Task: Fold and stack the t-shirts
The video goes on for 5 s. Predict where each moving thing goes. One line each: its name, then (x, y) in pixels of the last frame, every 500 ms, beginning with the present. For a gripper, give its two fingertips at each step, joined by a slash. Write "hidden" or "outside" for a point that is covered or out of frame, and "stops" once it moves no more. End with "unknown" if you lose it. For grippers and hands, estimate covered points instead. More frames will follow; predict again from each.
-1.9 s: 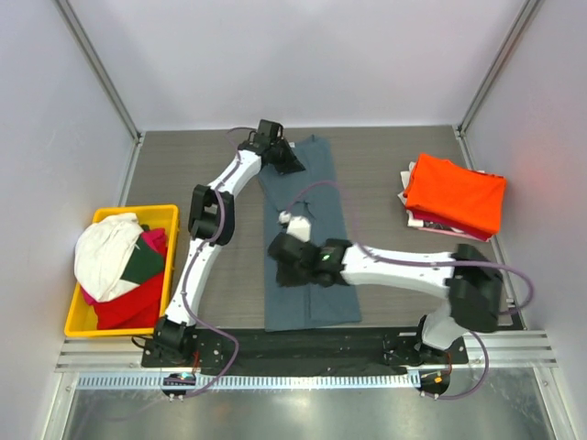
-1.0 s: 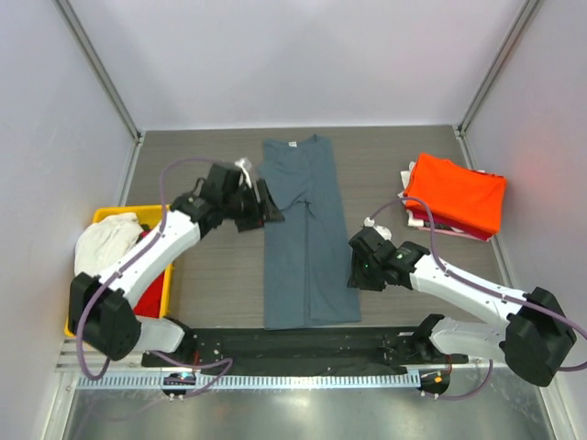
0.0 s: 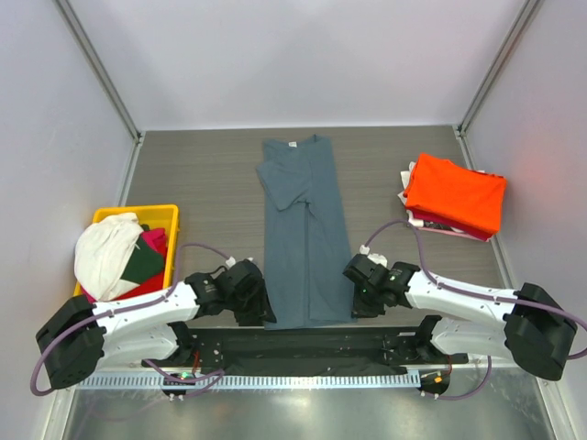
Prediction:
slate blue t-shirt: (306, 235) (306, 235) (305, 220) (304, 206) (304, 200) (304, 199) stops
robot's left gripper: (264, 322)/(275, 319) (269, 322)/(270, 321) (274, 291)/(274, 291) (264, 239)/(264, 239) (269, 212)/(269, 212) (268, 208)/(268, 208) (269, 197)/(269, 197) (253, 215)/(268, 202) (256, 256)/(270, 247) (262, 257)/(272, 249) (268, 251)/(274, 246)
robot's right gripper: (354, 315)/(356, 316) (354, 316)/(355, 316) (350, 279)/(350, 279) (350, 225)/(351, 225) (344, 207)/(344, 207) (346, 202)/(347, 202) (345, 189)/(345, 189) (345, 204)/(363, 210) (346, 239)/(359, 243) (347, 241)/(351, 243) (347, 243)/(347, 243)

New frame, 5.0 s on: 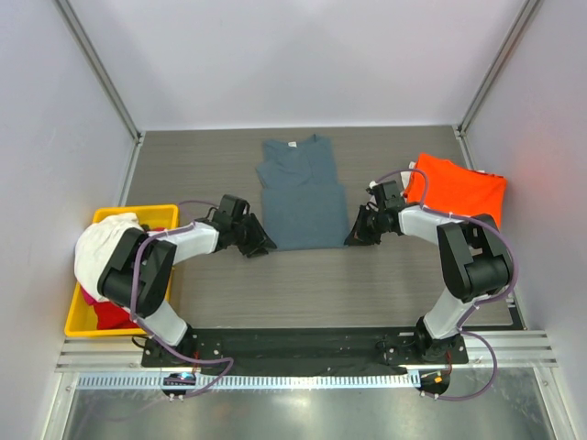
slate blue t-shirt: (303, 195) (299, 198) (302, 224) (304, 233) (303, 226) (303, 220) (302, 214) (301, 202) (299, 203) (299, 203) (304, 209)
robot's left gripper: (268, 251)/(274, 246) (268, 249)/(269, 249) (270, 272)/(270, 272) (273, 284)/(273, 284) (271, 255)/(271, 255) (265, 229)/(265, 229) (263, 210)/(263, 210) (262, 187)/(262, 187) (245, 190)/(259, 176) (246, 217)/(261, 205) (252, 231)/(266, 223)
robot's right gripper: (347, 243)/(347, 243) (347, 244)/(347, 244) (357, 252)/(357, 252) (367, 259)/(368, 259) (364, 227)/(364, 227) (352, 198)/(352, 198) (343, 181)/(344, 181) (330, 159)/(333, 160) (327, 169)/(344, 179) (330, 202)/(341, 207) (334, 220)/(350, 227)

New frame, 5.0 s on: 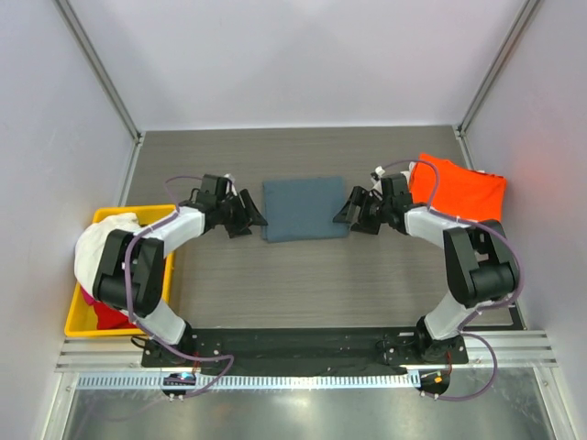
slate blue t-shirt: (305, 209) (305, 209) (305, 209) (304, 209) (299, 212) (299, 212) (299, 212) (299, 211) (299, 213) (303, 197) (356, 181)
robot's left gripper: (253, 231)/(267, 223) (284, 224)/(286, 223) (283, 234)/(283, 234) (280, 234)/(280, 234) (252, 208)/(271, 197) (249, 206)/(267, 195) (259, 192)/(273, 183) (270, 186)/(275, 181) (269, 188)/(269, 188) (266, 166)/(267, 166) (313, 143)/(313, 143)
robot's right gripper: (335, 220)/(351, 227) (317, 216)/(317, 216) (318, 231)/(318, 231) (352, 229)/(352, 229) (347, 194)/(362, 201) (338, 194)/(351, 200) (331, 186)/(341, 191) (329, 183)/(331, 184) (328, 185)/(329, 185) (338, 172)/(338, 172) (404, 154)/(404, 154)

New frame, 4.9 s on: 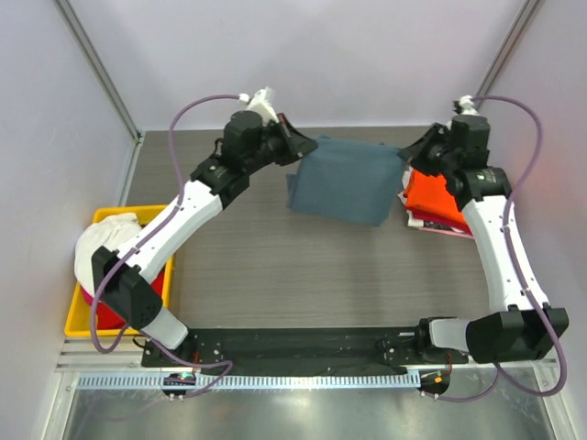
slate blue t-shirt: (347, 181) (418, 186) (455, 184) (460, 187) (465, 190) (468, 194) stops
robot's left gripper: (313, 143)/(314, 143) (400, 154)/(401, 153) (425, 149)/(426, 149) (438, 152)/(438, 151) (434, 150)/(434, 150) (404, 140)/(425, 131) (355, 125)/(378, 115) (325, 123)/(355, 117) (318, 124)/(344, 118) (320, 144)/(343, 140) (318, 143)/(341, 139)
robot's right gripper: (404, 154)/(405, 154) (495, 168)/(495, 169) (524, 167)/(524, 167) (534, 174)/(535, 175) (528, 171)/(528, 172) (527, 162)/(528, 163) (508, 131)/(524, 157) (462, 148)/(477, 159) (441, 149)/(454, 154) (433, 155)/(443, 158) (431, 161)/(441, 163)

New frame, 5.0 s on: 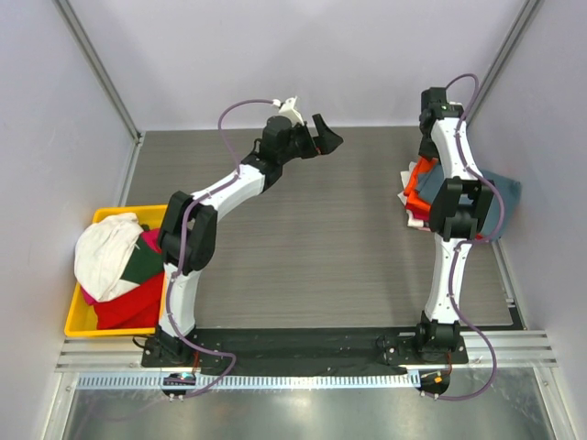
robot's left gripper: (318, 143)/(341, 139) (318, 145)/(341, 141) (317, 147)/(339, 142) (318, 146)/(340, 142) (320, 147)/(341, 142) (327, 146)/(347, 142) (418, 168)/(419, 168) (411, 191)/(411, 191) (388, 192)/(388, 192) (360, 172)/(360, 172) (362, 171)/(362, 171)
robot's right gripper: (431, 160)/(441, 162) (430, 166)/(438, 167) (434, 169)/(434, 169) (427, 160)/(427, 160) (420, 163)/(421, 163) (417, 156)/(434, 158) (463, 187)/(463, 187) (454, 198)/(454, 198) (450, 176)/(450, 176) (423, 187)/(423, 187) (423, 176)/(423, 176)

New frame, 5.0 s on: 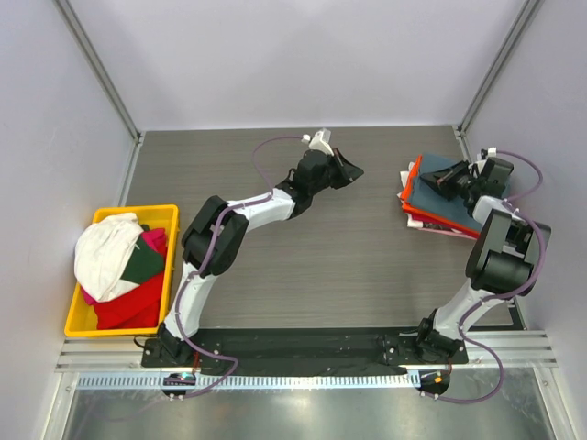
robot's left gripper: (362, 171)/(362, 171) (362, 171)/(362, 171) (362, 171)/(362, 171) (364, 168)/(364, 168) (359, 175)/(359, 175) (352, 177)/(352, 177) (351, 176)/(351, 176) (351, 176)/(351, 176) (352, 175)/(352, 175) (331, 163)/(331, 163) (264, 225)/(273, 225)
robot's right gripper: (422, 177)/(422, 177) (408, 180)/(408, 180) (422, 154)/(422, 154) (421, 165)/(421, 165) (420, 177)/(420, 177) (413, 194)/(413, 194) (461, 182)/(461, 182) (457, 203)/(457, 203) (473, 183)/(473, 183) (441, 157)/(441, 158) (392, 230)/(399, 233)

